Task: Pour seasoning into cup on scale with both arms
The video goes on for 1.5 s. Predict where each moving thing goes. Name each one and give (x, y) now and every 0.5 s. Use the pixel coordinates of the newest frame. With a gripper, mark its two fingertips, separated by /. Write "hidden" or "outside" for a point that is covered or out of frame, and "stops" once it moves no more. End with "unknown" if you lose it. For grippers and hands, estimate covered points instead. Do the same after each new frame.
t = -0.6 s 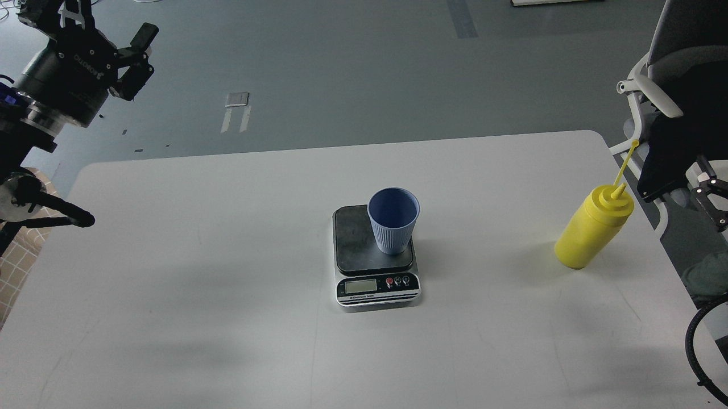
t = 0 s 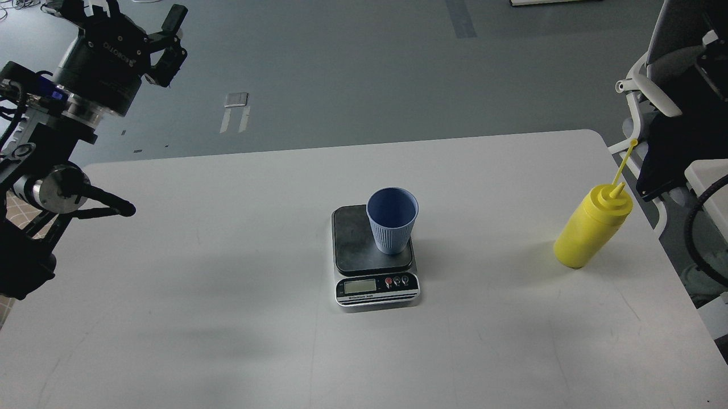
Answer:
robot's left gripper: outside/(183, 6) outside/(213, 14) outside/(244, 20) outside/(264, 33)
robot's right gripper: outside/(702, 7) outside/(471, 16) outside/(430, 59) (477, 1)/(436, 62)

